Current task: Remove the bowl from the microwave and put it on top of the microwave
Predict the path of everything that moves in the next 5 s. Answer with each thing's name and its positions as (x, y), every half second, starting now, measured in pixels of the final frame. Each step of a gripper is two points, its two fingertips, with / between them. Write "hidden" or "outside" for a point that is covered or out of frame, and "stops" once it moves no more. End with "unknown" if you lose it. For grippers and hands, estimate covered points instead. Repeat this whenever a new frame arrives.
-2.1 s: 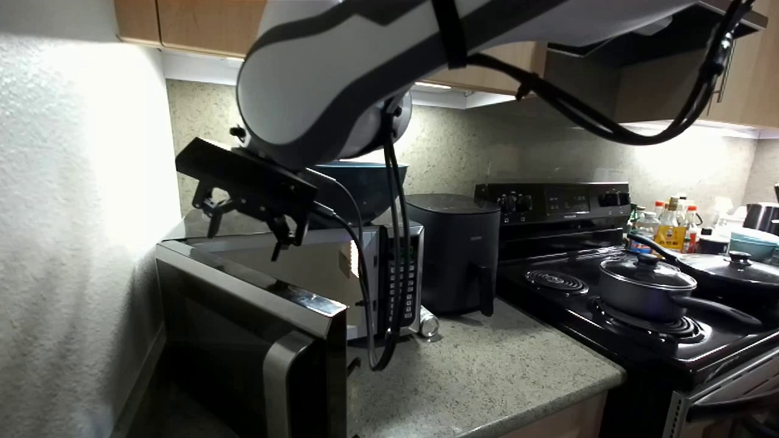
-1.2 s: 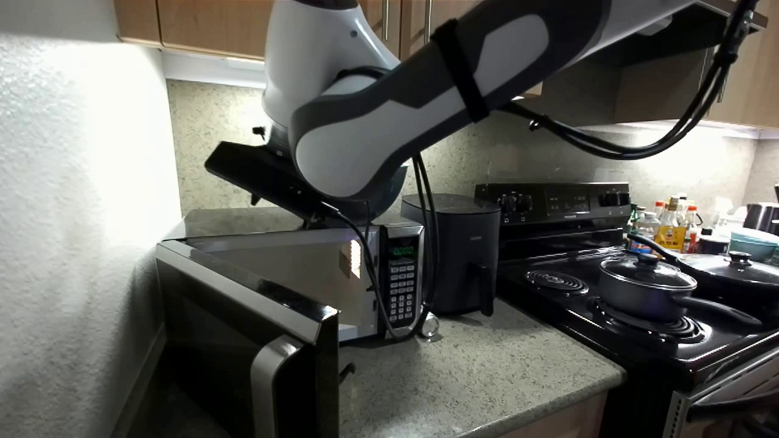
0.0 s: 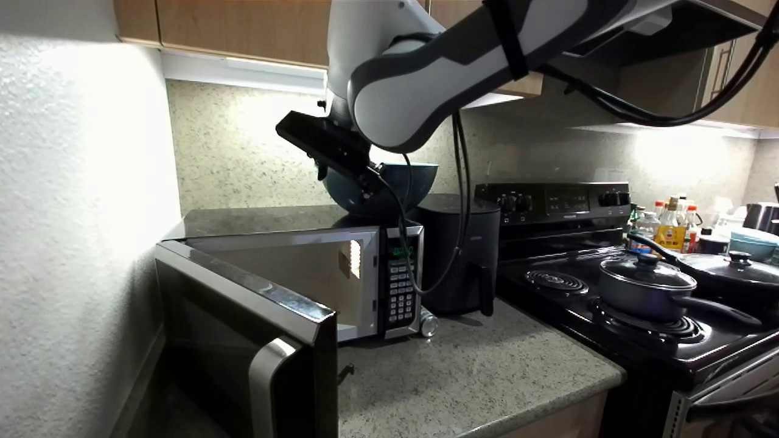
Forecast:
gripper: (360, 202)/(325, 179) (341, 205)/(304, 178) (350, 214)/(313, 189) (424, 219)/(386, 195) (437, 222)/(398, 198) (456, 286)/(401, 266) (499, 308)/(438, 287) (493, 351)/(422, 338) outside outside outside

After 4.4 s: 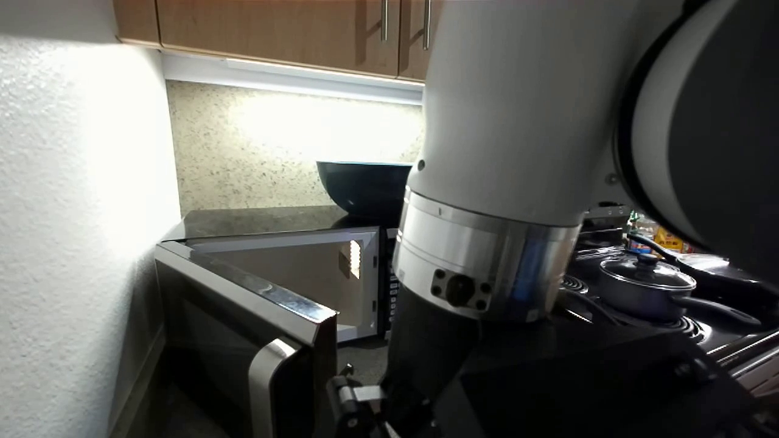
microwave door: (245, 355) (248, 353) (252, 351) (258, 346) (266, 339) (272, 332) (275, 325) (277, 320) (278, 317) stops
gripper: outside outside (338, 423)/(249, 423) (372, 350)/(307, 329) (385, 310)/(327, 285) (385, 311)/(326, 286) (395, 262)/(342, 242) (398, 248)/(347, 225) (453, 248)/(401, 242) (496, 223)/(444, 221) (504, 249)/(451, 247)

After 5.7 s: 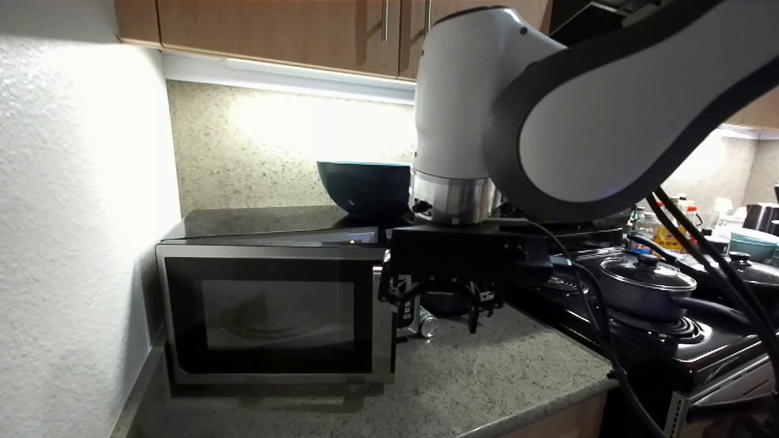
gripper: (470, 327)/(405, 322) (397, 299)/(338, 283) (399, 292)/(343, 274) (417, 279)/(369, 257) (425, 270)/(382, 245) (428, 272)/(386, 245) (414, 292)/(365, 268) (421, 310)/(371, 290) (417, 298)/(376, 277) (409, 298)/(373, 272) (409, 298)/(373, 272)

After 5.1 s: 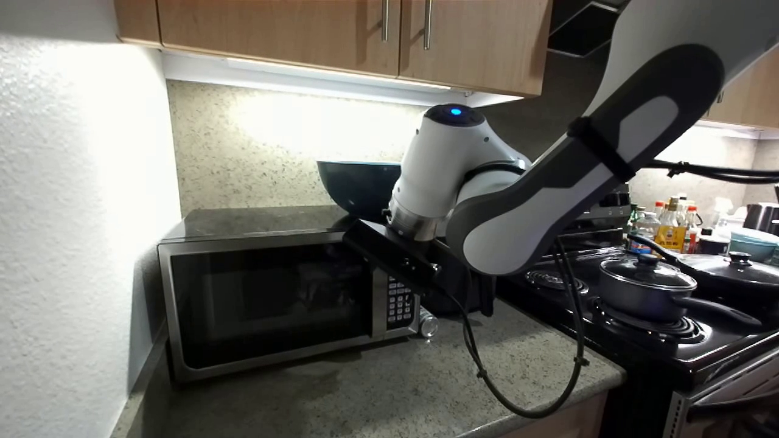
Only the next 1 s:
gripper: (409, 298)/(373, 272) (411, 303)/(373, 278) (438, 325)/(388, 305)

